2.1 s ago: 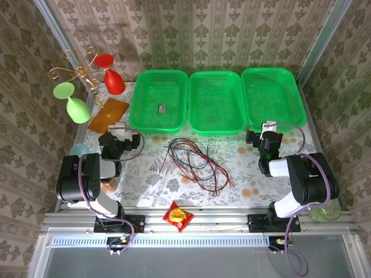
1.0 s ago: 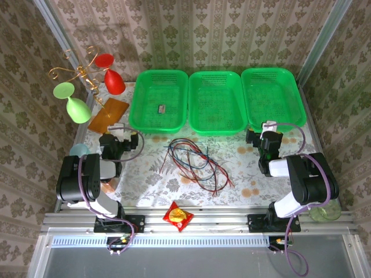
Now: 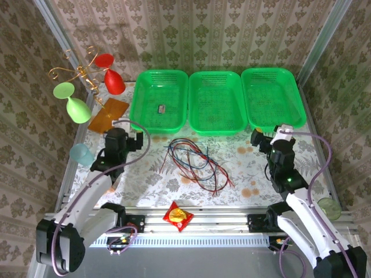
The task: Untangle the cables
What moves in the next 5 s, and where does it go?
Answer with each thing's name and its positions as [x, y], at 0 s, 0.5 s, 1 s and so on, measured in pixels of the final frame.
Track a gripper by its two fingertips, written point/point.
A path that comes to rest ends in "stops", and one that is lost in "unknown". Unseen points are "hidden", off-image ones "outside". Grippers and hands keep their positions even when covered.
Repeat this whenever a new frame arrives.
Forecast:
black cable: [189, 155] [189, 155] [189, 155] [189, 155] [189, 154] [192, 148] [194, 135] [196, 119] [195, 125] [191, 147] [189, 149]
blue cable: [188, 155] [188, 155] [188, 155] [188, 155] [189, 154] [191, 148] [193, 135] [195, 119] [194, 125] [190, 147] [189, 149]
robot's left gripper: [114, 131]/[137, 132] [135, 146]/[157, 149] [143, 150]/[164, 152] [143, 153]/[164, 154] [144, 155]/[163, 155] [151, 144]/[169, 145] [158, 136]/[175, 136] [153, 133]/[169, 131] [156, 126]/[170, 124] [169, 115]/[180, 112] [178, 119]/[184, 117]
robot's right gripper: [259, 129]/[282, 134] [220, 155]/[235, 161] [205, 165]/[212, 169] [202, 160]/[206, 164] [203, 161]/[204, 161] [205, 138]/[206, 138] [207, 116]/[208, 116] [202, 92]/[203, 92] [201, 112]/[201, 112] [197, 138]/[197, 137] [192, 139]/[193, 139]

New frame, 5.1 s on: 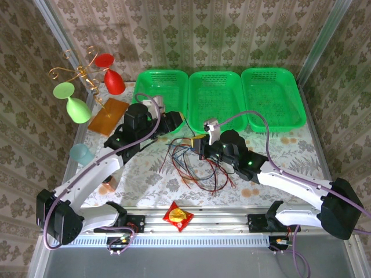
black cable: [189, 149] [188, 150] [188, 150] [187, 150] [187, 150] [187, 150] [188, 149] [192, 144] [199, 130] [206, 110] [211, 93]
blue cable: [188, 149] [188, 150] [187, 150] [187, 150] [186, 150] [186, 150] [187, 149] [189, 143] [190, 130] [193, 112] [193, 95]
robot's left gripper: [179, 118]/[183, 116] [182, 117]/[182, 117] [182, 118]/[182, 118] [184, 121]/[184, 121] [184, 123]/[184, 123] [184, 123]/[184, 123] [181, 122]/[181, 122] [174, 117]/[174, 117] [168, 105]/[168, 105] [162, 92]/[162, 92] [155, 65]/[155, 65]
robot's right gripper: [192, 139]/[192, 139] [188, 141]/[195, 137] [195, 129]/[205, 128] [183, 129]/[190, 133] [176, 130]/[182, 136] [174, 131]/[176, 134] [178, 130]/[178, 130] [191, 115]/[191, 115] [210, 98]/[210, 98] [231, 72]/[231, 72] [243, 52]/[244, 52]

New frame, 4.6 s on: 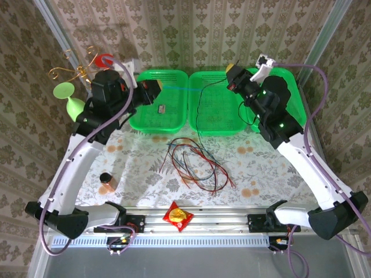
black cable: [207, 106] [211, 89] [215, 76] [219, 75] [237, 77] [275, 84] [303, 101] [298, 106] [306, 107] [299, 117] [302, 118]
blue cable: [194, 108] [192, 91] [188, 76] [172, 73] [159, 82] [132, 99] [119, 107] [130, 82] [130, 61] [149, 67] [148, 76]
robot's left gripper: [160, 84]/[160, 84] [154, 62]/[154, 62] [150, 48]/[150, 48] [122, 55]/[122, 55] [106, 70]/[106, 70] [94, 94]/[94, 94] [98, 84]/[98, 84] [89, 43]/[89, 43] [105, 14]/[105, 14] [123, 13]/[123, 13] [133, 22]/[133, 22]
robot's right gripper: [231, 65]/[231, 65] [247, 51]/[248, 51] [269, 38]/[270, 38] [289, 40]/[289, 40] [311, 46]/[312, 46] [326, 50]/[327, 51] [338, 50]/[339, 51] [337, 51]/[338, 51] [334, 56]/[335, 56] [335, 62]/[335, 62] [335, 66]/[336, 66]

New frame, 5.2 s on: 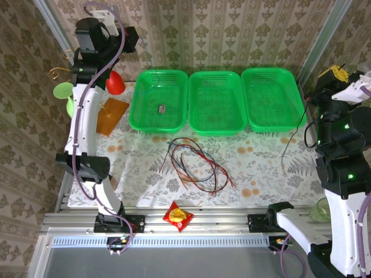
black cable: [305, 117] [303, 119] [303, 119] [298, 113] [293, 86] [271, 51] [241, 61] [219, 104] [214, 114] stops
blue cable: [148, 80] [152, 87] [156, 104] [159, 109] stops
robot's left gripper: [136, 30]/[136, 30] [132, 24]/[132, 24] [150, 84]/[150, 84] [154, 106]/[164, 106] [149, 84]/[166, 86] [158, 108]/[174, 111] [154, 127]/[170, 128] [153, 133]/[169, 132] [157, 140]/[173, 139] [160, 148]/[176, 148] [159, 156]/[175, 156]
robot's right gripper: [334, 67]/[335, 67] [334, 68]/[335, 69] [334, 68]/[335, 69] [329, 64]/[330, 64] [338, 18]/[339, 18] outside outside [228, 94]/[228, 94] [217, 110]/[225, 111] [219, 82]/[240, 84] [224, 122]/[246, 123]

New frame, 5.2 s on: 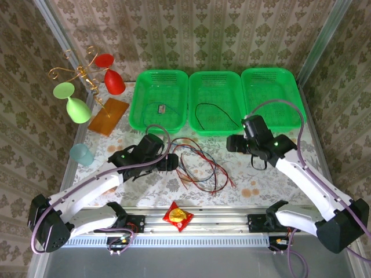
black cable: [195, 163] [195, 163] [195, 163] [194, 163] [193, 163] [192, 163] [192, 163] [192, 160] [196, 151] [200, 137] [204, 125]
blue cable: [195, 162] [195, 162] [195, 162] [194, 162] [192, 162] [192, 162] [192, 162] [192, 160] [196, 151] [201, 138] [205, 126]
robot's left gripper: [159, 160]/[175, 161] [163, 163]/[179, 163] [165, 167]/[180, 167] [134, 163]/[149, 159] [136, 168]/[152, 164] [146, 165]/[162, 163] [148, 166]/[163, 164] [153, 164]/[168, 162] [169, 157]/[182, 154] [178, 149]/[191, 146] [171, 143]/[184, 147]
robot's right gripper: [230, 142]/[247, 143] [233, 171]/[241, 172] [218, 170]/[223, 171] [214, 171]/[217, 171] [213, 168]/[214, 168] [211, 165]/[216, 167] [211, 166]/[213, 166] [212, 161]/[213, 161] [217, 149]/[218, 149] [221, 134]/[221, 134] [223, 120]/[224, 120]

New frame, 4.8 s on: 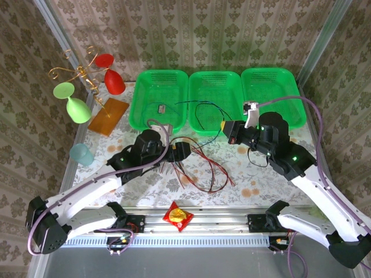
black cable: [203, 126] [205, 123] [209, 118] [213, 116] [196, 148] [190, 145] [197, 149] [196, 148] [196, 148] [199, 147] [220, 127]
blue cable: [204, 126] [206, 125] [209, 120] [213, 117] [194, 145] [188, 142] [194, 146] [194, 146] [194, 146] [196, 145] [209, 127]
robot's left gripper: [177, 147]/[190, 147] [163, 141]/[176, 148] [176, 146]/[187, 157] [182, 146]/[182, 146] [178, 131]/[178, 131] [184, 128]/[184, 128] [185, 129]/[185, 129] [186, 131]/[186, 131] [187, 131]/[187, 131] [185, 131]/[185, 131] [183, 119]/[183, 119]
robot's right gripper: [222, 123]/[223, 123] [224, 118]/[225, 118] [227, 115]/[228, 115] [233, 115]/[233, 115] [218, 145]/[226, 150] [226, 140]/[235, 139] [213, 132]/[221, 135] [198, 124]/[206, 129] [191, 129]/[198, 133] [199, 129]/[200, 129] [231, 94]/[231, 95]

